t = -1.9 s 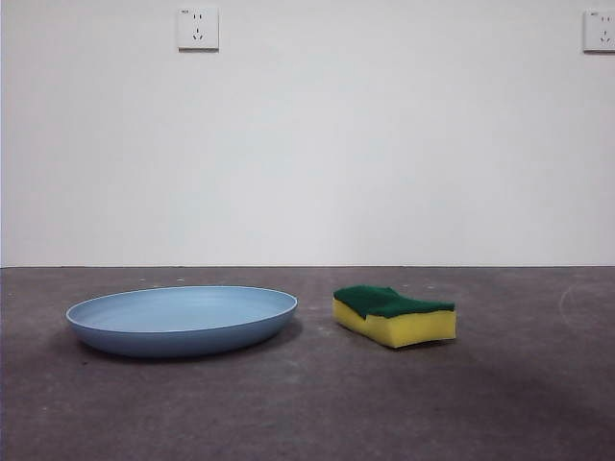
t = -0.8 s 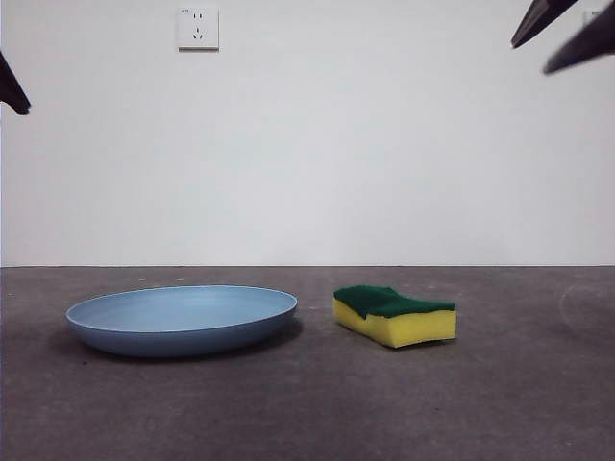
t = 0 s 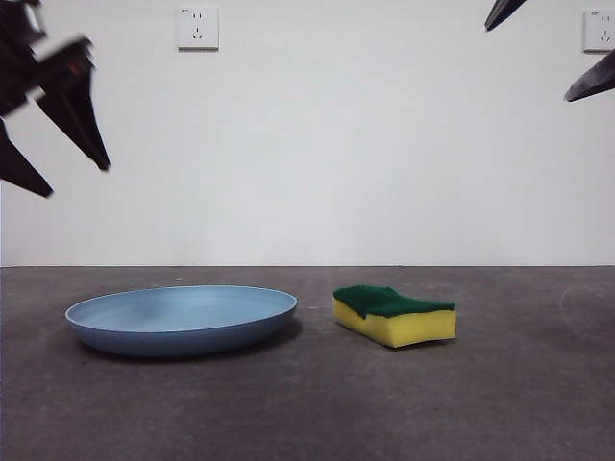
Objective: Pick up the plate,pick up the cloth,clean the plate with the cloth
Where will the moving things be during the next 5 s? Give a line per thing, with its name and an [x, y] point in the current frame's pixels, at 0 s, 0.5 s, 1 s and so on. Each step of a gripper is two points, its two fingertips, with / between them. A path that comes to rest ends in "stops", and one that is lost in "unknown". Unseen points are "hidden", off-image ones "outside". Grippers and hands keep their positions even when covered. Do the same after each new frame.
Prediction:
blue plate: [182, 321] [182, 321] [182, 321] [182, 322] [170, 253] [163, 235] [161, 233] [178, 230] [279, 218] [323, 195] [282, 215]
yellow and green sponge: [394, 316] [394, 316] [394, 316] [394, 316] [394, 316] [394, 316] [394, 315] [373, 197] [335, 141] [279, 167] [375, 199]
left gripper: [50, 195]/[107, 169] [65, 283]/[122, 267] [73, 318]/[127, 307] [98, 318]/[114, 314] [93, 232]/[99, 230] [87, 211]/[92, 209] [85, 208]/[90, 206] [101, 205]/[107, 203] [193, 192]/[199, 190] [227, 175]/[233, 173] [191, 195]/[198, 193]
right gripper: [485, 30]/[566, 99] [487, 34]/[569, 103] [487, 34]/[569, 103] [464, 34]/[541, 104] [387, 139]/[462, 168] [366, 266]/[427, 264] [377, 320]/[406, 307] [371, 199]/[382, 191] [333, 137]/[344, 133] [272, 162]/[285, 159] [367, 205]/[379, 195]

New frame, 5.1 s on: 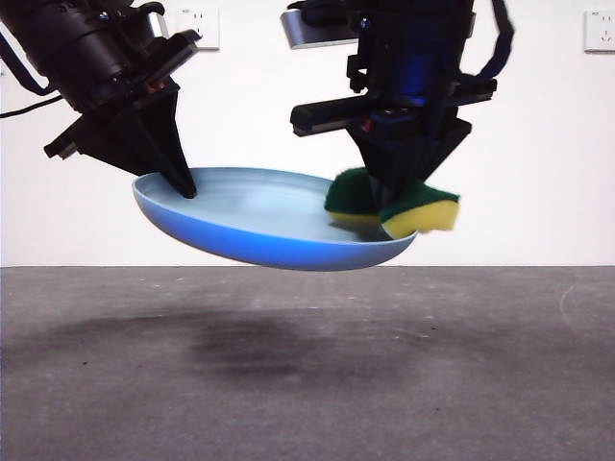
blue plate: [276, 218] [289, 196] [290, 203] [286, 188] [194, 251] [198, 317] [201, 321] stops
yellow and green sponge: [390, 203] [327, 176] [354, 203] [297, 157] [275, 174] [384, 57] [420, 56] [408, 138] [407, 305] [419, 311] [417, 312]
left gripper: [185, 198]/[192, 196] [199, 183]/[205, 181] [198, 185]/[204, 183] [196, 185]/[202, 183] [122, 209]/[128, 206] [126, 310]/[131, 308] [113, 321]/[166, 320] [84, 153]/[149, 142] [35, 59]/[104, 35] [40, 62]/[107, 39] [60, 82]/[106, 69]
right gripper: [382, 210]/[394, 200] [321, 182]/[333, 174] [345, 215]/[357, 202] [292, 160]/[304, 154] [269, 169]/[283, 166] [372, 55]/[385, 48] [408, 54]/[421, 46] [399, 140]/[411, 131] [397, 306]/[413, 295] [373, 315]/[438, 301] [383, 194]/[451, 203]

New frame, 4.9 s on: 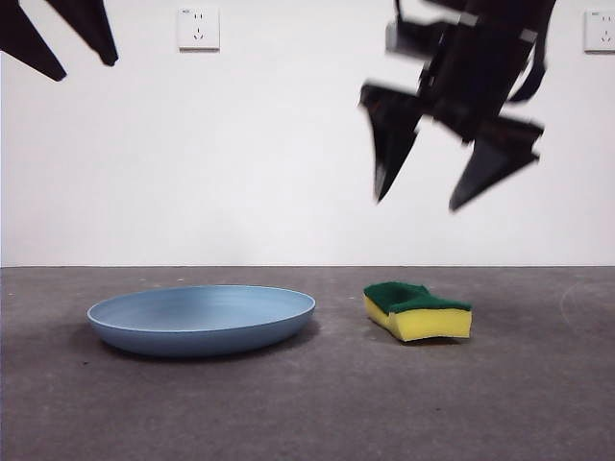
left gripper: [62, 79]/[112, 64] [39, 108]/[61, 100] [13, 94]/[18, 90] [10, 115]/[14, 110] outside outside outside outside outside outside outside
right gripper: [379, 201]/[452, 209] [413, 149]/[445, 154] [457, 145]/[462, 150] [460, 148]/[465, 154] [460, 148]/[465, 154] [460, 148]/[465, 154] [465, 146]/[470, 152] outside outside outside outside

